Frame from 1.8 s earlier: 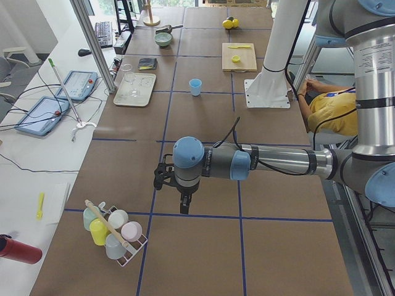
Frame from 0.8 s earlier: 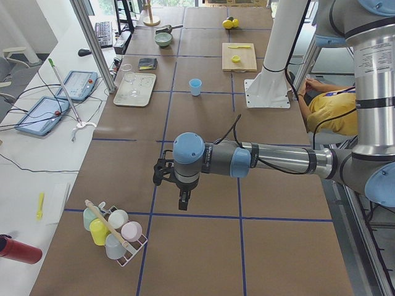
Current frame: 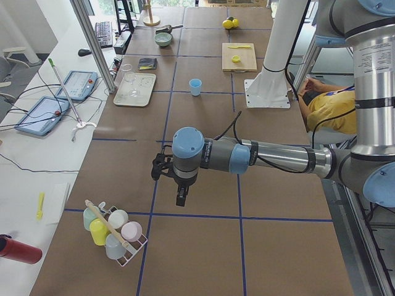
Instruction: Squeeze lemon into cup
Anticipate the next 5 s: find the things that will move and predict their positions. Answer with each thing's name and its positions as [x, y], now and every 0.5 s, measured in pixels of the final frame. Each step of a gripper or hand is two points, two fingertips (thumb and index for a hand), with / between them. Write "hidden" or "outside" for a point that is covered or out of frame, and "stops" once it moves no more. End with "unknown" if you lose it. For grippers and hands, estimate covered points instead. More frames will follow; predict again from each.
robot's left gripper: [181, 202]/[186, 180] [180, 201]/[185, 179] [180, 201]/[186, 180] [180, 202]/[186, 180] [180, 200]/[185, 179] [180, 198]/[186, 176] [180, 197]/[186, 175] stops
robot's right gripper: [197, 5]/[193, 0] [201, 19]/[197, 15] [213, 40]/[211, 35] [227, 56]/[225, 50] [233, 60]/[231, 53] [236, 62]/[234, 55] stops

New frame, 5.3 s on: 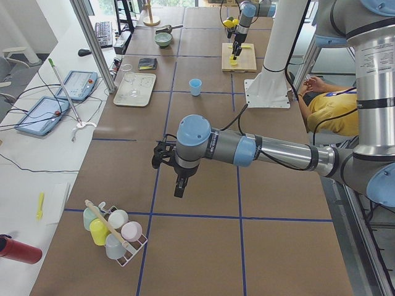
yellow lemon slice: [234, 58] [227, 60] [220, 63] [211, 69] [203, 75] [196, 81] hidden hidden hidden hidden hidden
robot's left gripper: [179, 194]/[185, 173] [179, 194]/[185, 173] [179, 195]/[185, 173] [179, 196]/[185, 174] [179, 196]/[185, 174] [180, 196]/[185, 175] [180, 196]/[185, 175] [178, 199]/[184, 177] [168, 195]/[176, 175] [148, 171]/[163, 156] [153, 160]/[167, 147]
robot's right gripper: [234, 60]/[233, 56] [229, 63]/[229, 59] [217, 64]/[217, 61] [197, 71]/[198, 67] [190, 79]/[191, 75] [195, 82]/[195, 78] [195, 83]/[196, 76] [191, 78]/[192, 69] [181, 53]/[179, 45] [180, 29]/[178, 22] [191, 16]/[190, 10]

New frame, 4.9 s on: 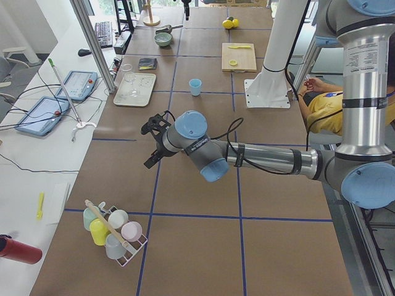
metal muddler with black tip: hidden [199, 149] [199, 149] [199, 149] [199, 149] [199, 150] [199, 150] [195, 142] [184, 125] [175, 107] [169, 90]
hand on the left: [309, 84]/[307, 80] [310, 85]/[307, 81] outside outside outside outside outside outside outside [367, 91]/[375, 101] [336, 72]/[339, 67]
hand on the right: [310, 80]/[305, 81] [310, 80]/[305, 81] outside outside outside outside outside [330, 85]/[325, 88] outside outside [369, 62]/[372, 55]
robot's left gripper: [150, 163]/[164, 148] [167, 158]/[178, 144] [178, 162]/[183, 148] [184, 156]/[186, 146] [183, 153]/[185, 144] [184, 155]/[186, 146] [184, 153]/[185, 149] [184, 151]/[185, 147] [174, 135]/[176, 132] [161, 101]/[164, 99] [158, 77]/[162, 75]
robot's right gripper: [189, 20]/[187, 13] [199, 8]/[198, 3] stops

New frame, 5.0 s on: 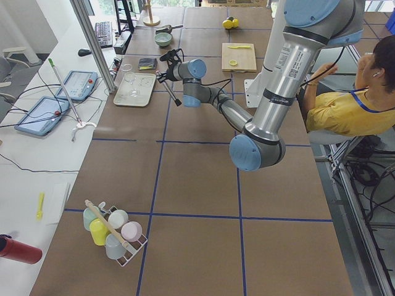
metal muddler with black tip: [169, 89] [173, 78] [178, 67] [188, 63] [192, 68] [193, 73] [189, 70] [184, 67] [180, 72] [178, 87] [185, 101]
hand on the left: [334, 71]/[337, 65] [322, 80]/[323, 76] [310, 90]/[308, 86] [310, 87]/[306, 82] stops
hand on the right: [369, 62]/[372, 55] [341, 72]/[340, 70] [312, 83]/[308, 85] stops
robot's left gripper: [158, 76]/[162, 74] [167, 61]/[171, 59] [178, 51]/[182, 50] [186, 49]/[190, 48] [187, 54]/[191, 53] [189, 62]/[194, 60] [189, 57]/[193, 55] [180, 50]/[184, 49] [171, 59]/[174, 58] [167, 77]/[171, 76] [169, 91]/[172, 90]

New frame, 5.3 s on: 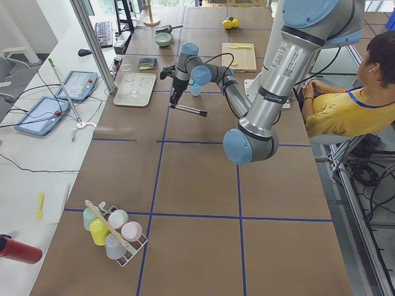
metal muddler with black tip: [188, 110] [191, 128] [193, 140] [192, 146] [192, 148] stops
robot's left gripper: [172, 106]/[174, 104] [176, 129]/[178, 126] [177, 143]/[178, 140] [177, 150]/[178, 147] [175, 151]/[176, 147] [158, 148]/[166, 138] [137, 166]/[150, 153] [158, 204]/[168, 185] [180, 218]/[186, 195] [181, 219]/[187, 196] [178, 218]/[185, 195]

